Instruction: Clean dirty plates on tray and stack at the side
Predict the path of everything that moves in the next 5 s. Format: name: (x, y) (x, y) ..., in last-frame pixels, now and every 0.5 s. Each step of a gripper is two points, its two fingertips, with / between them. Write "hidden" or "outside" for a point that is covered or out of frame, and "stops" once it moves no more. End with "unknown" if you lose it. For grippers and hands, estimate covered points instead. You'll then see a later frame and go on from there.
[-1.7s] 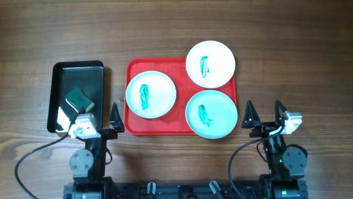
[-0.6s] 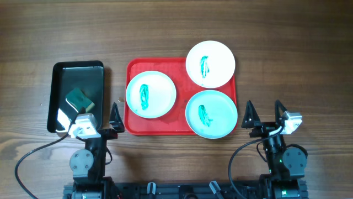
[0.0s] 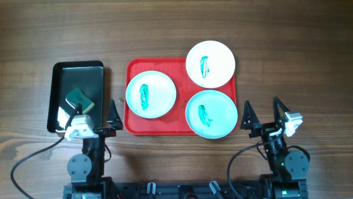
green and yellow sponge: (80, 101) hidden hidden (81, 103) (81, 103) (81, 103) (81, 103) (83, 105) (85, 106) (117, 96) (139, 100)
robot's left gripper: (81, 104)/(111, 99) (71, 94)/(103, 88) (81, 84)/(112, 76) (94, 84)/(121, 76) (87, 87)/(109, 72) (78, 100)/(93, 86) (80, 110)/(88, 102) (78, 108)/(85, 101) (84, 105)/(84, 105) (106, 87)/(106, 87) (142, 94)/(142, 94)
robot's right gripper: (246, 100)/(274, 97) (234, 69)/(262, 59) (187, 68)/(207, 64) (172, 82)/(189, 82) (169, 92)/(174, 92) (172, 91)/(173, 91) stops

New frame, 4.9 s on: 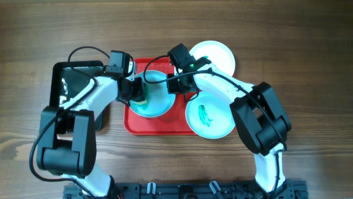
green and yellow sponge: (139, 99) (139, 104) (140, 108) (150, 97) (140, 102) (146, 93) (153, 101) (151, 98) (157, 105) (154, 100) (130, 91)
robot's left gripper: (141, 93)/(142, 93) (150, 91)/(150, 91) (141, 105)/(141, 105) (156, 94)/(157, 94) (142, 103)/(143, 103) (147, 88)/(147, 88) (155, 102)/(155, 102) (160, 92)/(160, 92) (153, 102)/(153, 102) (160, 92)/(160, 92) (129, 102)/(129, 102)

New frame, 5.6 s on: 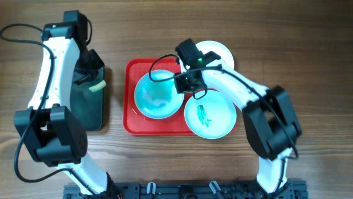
green and yellow sponge: (97, 85) (97, 85) (98, 85) (98, 85) (101, 82) (109, 80) stops
light blue plate: (159, 94) (163, 82) (161, 81) (156, 84) (224, 58) (260, 82) (266, 87) stops
mint green plate: (210, 114) (210, 114) (210, 114) (210, 114) (210, 114) (210, 114) (210, 114) (209, 115) (207, 115) (206, 116) (172, 104)
robot's left gripper: (93, 81)/(94, 81) (95, 81)/(95, 81) (95, 80)/(95, 80) (95, 80)/(95, 80) (100, 78)/(100, 78) (108, 74)/(108, 74) stops
robot's right gripper: (181, 87)/(182, 87) (177, 74)/(177, 74) (173, 66)/(173, 66) (170, 75)/(170, 74) (244, 53)/(244, 53) (294, 97)/(294, 97) (274, 84)/(280, 89) (234, 115)/(241, 117) (233, 111)/(238, 112) (234, 119)/(235, 119) (192, 101)/(192, 101)

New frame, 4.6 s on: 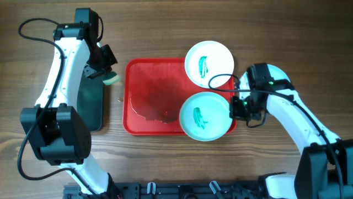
green and yellow sponge: (111, 78) (111, 78) (114, 77) (128, 80) (149, 97) (163, 108) (169, 101) (174, 95) (152, 103) (173, 95) (141, 102)
mint green plate: (206, 116) (164, 101) (162, 98) (159, 94) (158, 96) (159, 95) (159, 93) (159, 92) (156, 101) (157, 93) (153, 99)
robot's left gripper: (108, 73)/(108, 73) (108, 73)/(108, 73) (108, 73)/(108, 73) (126, 73)/(126, 73) (150, 91)/(150, 91) (167, 103)/(167, 103) (148, 91)/(148, 91) (175, 89)/(175, 89) (143, 99)/(143, 99) (173, 89)/(174, 89) (138, 98)/(138, 98)
robot's right gripper: (231, 116)/(231, 116) (188, 99)/(188, 99) (184, 98)/(189, 99) (182, 94)/(183, 94) (181, 95)/(181, 95) (181, 94)/(182, 94) (181, 93)/(181, 93) (182, 92)/(182, 92) (177, 95)/(178, 95) (180, 93)/(180, 93) (176, 95)/(177, 95)

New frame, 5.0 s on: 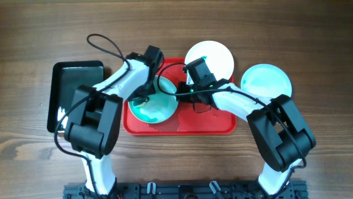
green and yellow sponge: (141, 102) (168, 96) (140, 103) (135, 87) (131, 72) stops
mint green plate: (153, 99) (159, 89) (154, 97) (157, 98) (161, 99) (185, 81) (179, 61) (185, 60) (170, 102) (236, 76) (265, 77)
robot's left gripper: (138, 98)/(138, 98) (177, 97)/(177, 97) (136, 99)/(136, 99) (127, 68)/(127, 68) (128, 65)/(128, 65) stops
robot's right gripper: (176, 95)/(177, 95) (182, 90)/(182, 90) (177, 94)/(178, 94) (175, 93)/(179, 93) (184, 96)/(184, 96) (205, 73)/(206, 73) (197, 59)/(197, 59) (198, 57)/(199, 57) (186, 89)/(186, 88) (265, 71)/(265, 71) (291, 94)/(291, 94)

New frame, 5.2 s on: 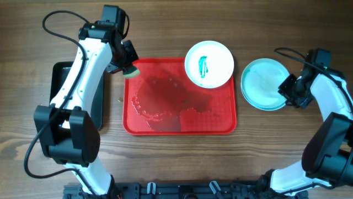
green and yellow sponge: (131, 72) (131, 72) (131, 72) (131, 72) (131, 72) (132, 72) (145, 87) (158, 92) (162, 87) (161, 103) (168, 91)
white plate: (209, 64) (209, 64) (209, 64) (178, 87) (170, 92) (168, 91) (163, 88) (162, 84) (162, 84) (165, 88) (164, 87)
robot's left gripper: (128, 65)/(128, 65) (128, 65)/(128, 65) (128, 65)/(128, 65) (128, 65)/(128, 65) (128, 65)/(128, 65) (128, 66)/(128, 66) (148, 80)/(148, 80) (160, 85)/(160, 85) (158, 82)/(158, 82) (165, 99)/(165, 99) (153, 81)/(153, 81)
robot's right gripper: (284, 95)/(291, 101) (239, 67)/(247, 72) (225, 81)/(227, 82) (200, 95)/(201, 95) (180, 79)/(193, 78) (190, 90)/(191, 90) (184, 88)/(184, 88) stops

